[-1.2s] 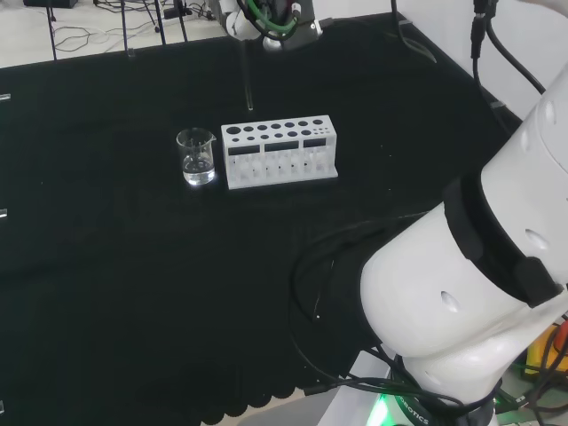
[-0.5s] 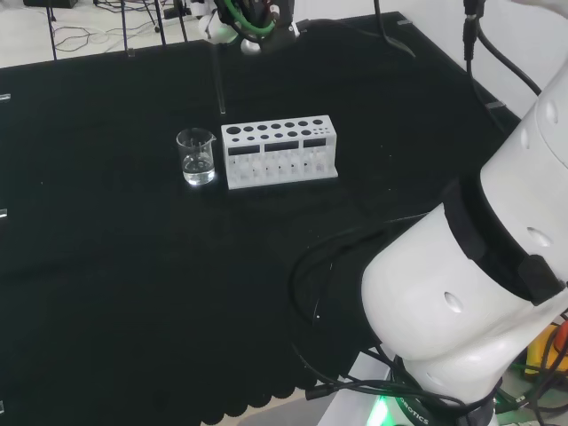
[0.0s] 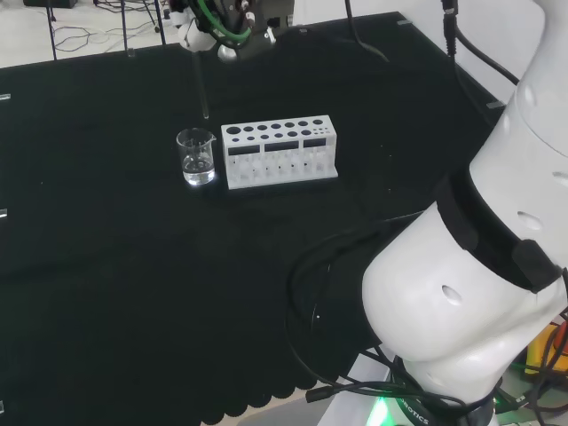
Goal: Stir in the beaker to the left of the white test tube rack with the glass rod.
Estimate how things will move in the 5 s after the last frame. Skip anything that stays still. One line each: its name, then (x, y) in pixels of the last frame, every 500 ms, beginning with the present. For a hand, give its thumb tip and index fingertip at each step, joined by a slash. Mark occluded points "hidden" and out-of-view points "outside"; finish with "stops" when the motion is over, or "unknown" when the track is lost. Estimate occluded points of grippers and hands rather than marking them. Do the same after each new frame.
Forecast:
glass rod: (199, 70) (184, 76) (178, 88) (184, 107) (190, 119) (196, 121) (193, 124) (184, 122) (190, 118) stops
robot hand: (194, 44)/(184, 36) (183, 50)/(172, 42) (178, 63)/(166, 55) (182, 83)/(171, 75) (189, 94)/(178, 86) (197, 96)/(186, 88) (193, 99)/(182, 91) (183, 97)/(173, 89) (189, 92)/(178, 84) stops

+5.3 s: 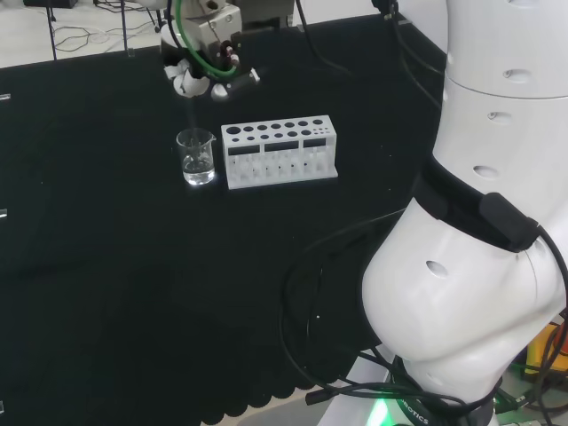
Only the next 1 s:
robot hand: (190, 91)/(178, 83) (201, 93)/(191, 86) (194, 99)/(184, 91)

